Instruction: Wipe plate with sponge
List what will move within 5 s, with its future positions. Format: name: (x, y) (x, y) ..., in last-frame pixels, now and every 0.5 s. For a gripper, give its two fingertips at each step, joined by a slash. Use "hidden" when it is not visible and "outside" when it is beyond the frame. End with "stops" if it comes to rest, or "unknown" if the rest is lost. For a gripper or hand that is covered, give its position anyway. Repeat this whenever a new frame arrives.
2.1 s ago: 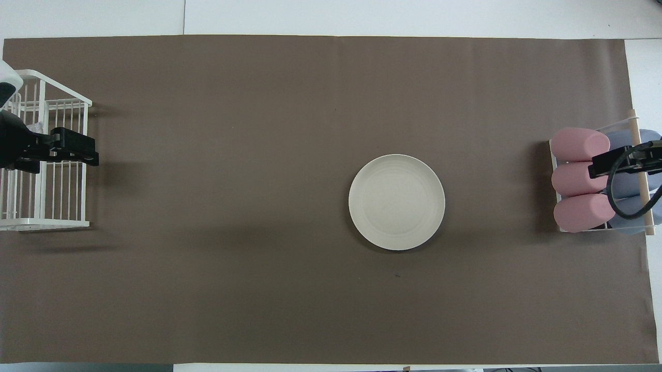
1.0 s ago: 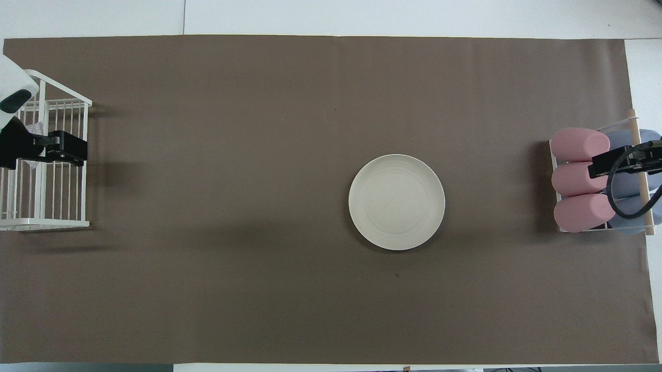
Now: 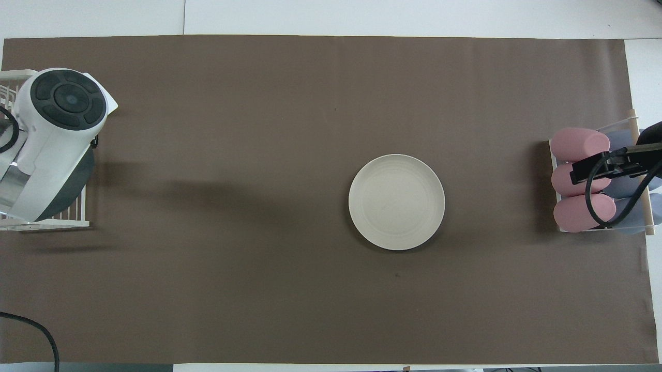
silver mesh sponge: hidden hidden hidden hidden hidden (52, 129) (168, 142) (242, 167) (294, 184) (326, 207) (329, 206)
robot's left gripper: (67, 143)/(8, 138) (66, 146)/(10, 146) (62, 146)/(8, 147) (43, 146)/(22, 146) (32, 143)/(30, 143) (48, 121)/(46, 121) (152, 130)/(151, 131) (242, 165)/(241, 166) (289, 183)/(289, 184) (312, 205)/(312, 206) (317, 203)/(316, 203)
robot's right gripper: (628, 171)/(574, 177) (614, 170)/(562, 177) (602, 172)/(549, 176) (589, 177)/(538, 172) (579, 180)/(527, 171) (563, 183)/(512, 169) (522, 190)/(479, 161) (475, 186)/(436, 150) (414, 180)/(383, 140) (374, 204)/(351, 160) (352, 214)/(335, 171)

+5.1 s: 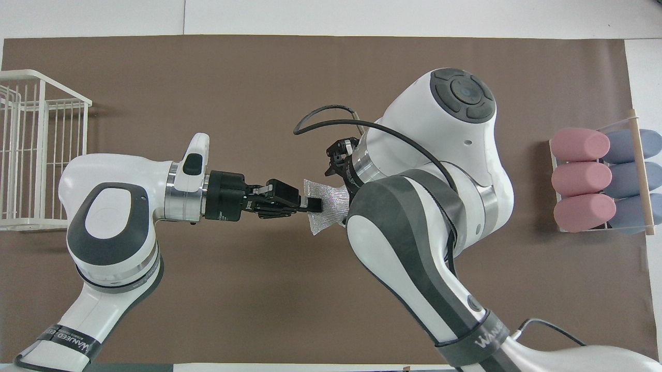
silver mesh sponge: (330, 206) (330, 206) (330, 208) (331, 210) (333, 214) (359, 212) (374, 210) (378, 206) (385, 203) (399, 200) (374, 207)
robot's left gripper: (318, 204)/(318, 204) (319, 204)/(318, 204) (318, 205)/(318, 205) (319, 205)/(318, 206) (323, 209)/(322, 210) (322, 201)/(310, 215) (303, 198)/(287, 210) (279, 200)/(259, 210) (271, 204)/(248, 212) (270, 204)/(247, 212) (264, 203)/(241, 210)
robot's right gripper: (348, 218)/(332, 175) (342, 227)/(325, 184) (350, 233)/(332, 190) (349, 231)/(336, 199) (345, 213)/(342, 206) (371, 204)/(369, 199) (391, 203)/(389, 199) (388, 203)/(386, 199) (396, 198)/(393, 195) (409, 193)/(406, 190) (379, 206)/(377, 202)

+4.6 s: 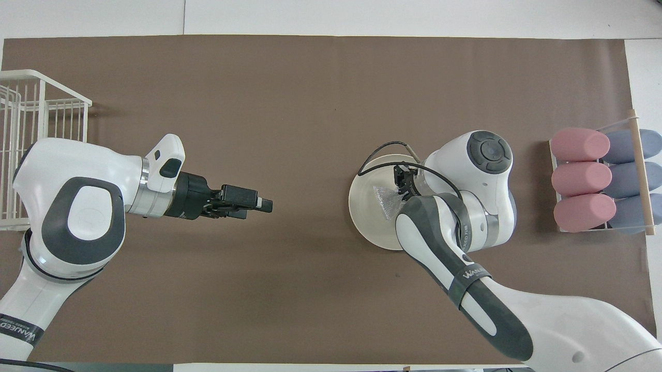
silver mesh sponge: (391, 202) (373, 207) (411, 196) (392, 203) (376, 207) (362, 208) (340, 214) (332, 222) stops
robot's left gripper: (269, 205)/(245, 212) (263, 202)/(240, 210) (263, 203)/(240, 210) (263, 202)/(240, 210) (263, 202)/(239, 210) (262, 202)/(239, 210) (254, 196)/(233, 207) (257, 186)/(247, 203) (288, 196)/(278, 212) (314, 205)/(301, 220) (317, 211)/(315, 214)
robot's right gripper: (402, 196)/(400, 193) (383, 203)/(381, 200) (421, 189)/(418, 186) (406, 195)/(404, 192) (387, 203)/(385, 200) (371, 204)/(369, 201) (356, 207)/(354, 203) (348, 220)/(345, 215) stops

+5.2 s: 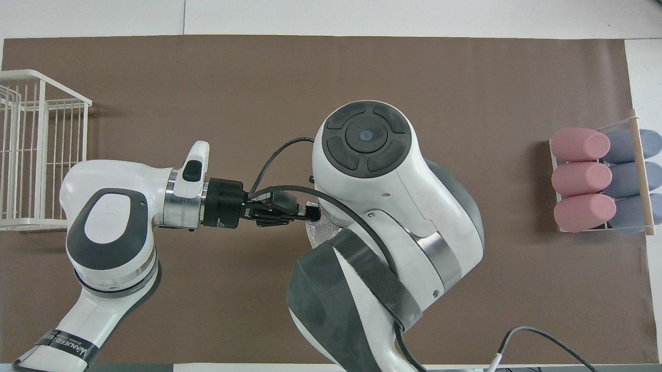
silver mesh sponge: (331, 223) (330, 223) (324, 219) (312, 211) (285, 201) (204, 185) (122, 182) hidden hidden hidden hidden
robot's left gripper: (316, 212)/(316, 213) (316, 211)/(315, 212) (306, 204)/(306, 205) (285, 194)/(285, 195) (253, 183)/(252, 184) (207, 168)/(206, 169) (129, 166)/(127, 166) (40, 152)/(37, 151) (2, 141)/outside outside (8, 151)/(6, 151)
robot's right gripper: (347, 221)/(344, 216) (351, 228)/(340, 209) (372, 233)/(343, 192) (459, 204)/(411, 177) (550, 174)/(496, 164) (601, 179)/(545, 177) (614, 189)/(556, 190) (635, 184)/(576, 187) (622, 180)/(568, 181) (621, 184)/(567, 183) (624, 185)/(570, 183)

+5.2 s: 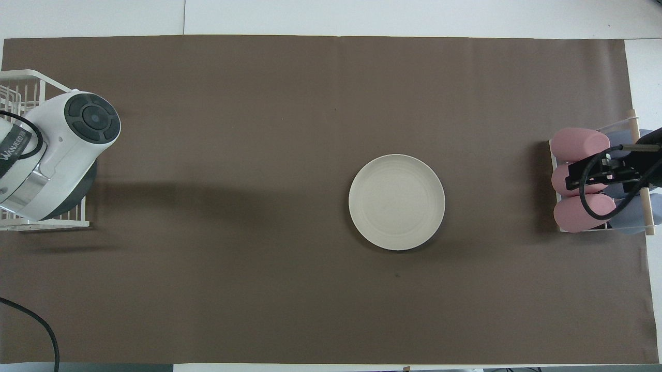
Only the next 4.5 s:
robot's left gripper: (14, 150)/(12, 150) (26, 150)/(24, 150) (32, 149)/(26, 149) (47, 148)/(13, 150) (71, 144)/(15, 149) (97, 127)/(44, 143) (80, 141)/(23, 160) (74, 171)/(13, 184) (90, 179)/(33, 190) (94, 177)/(38, 188)

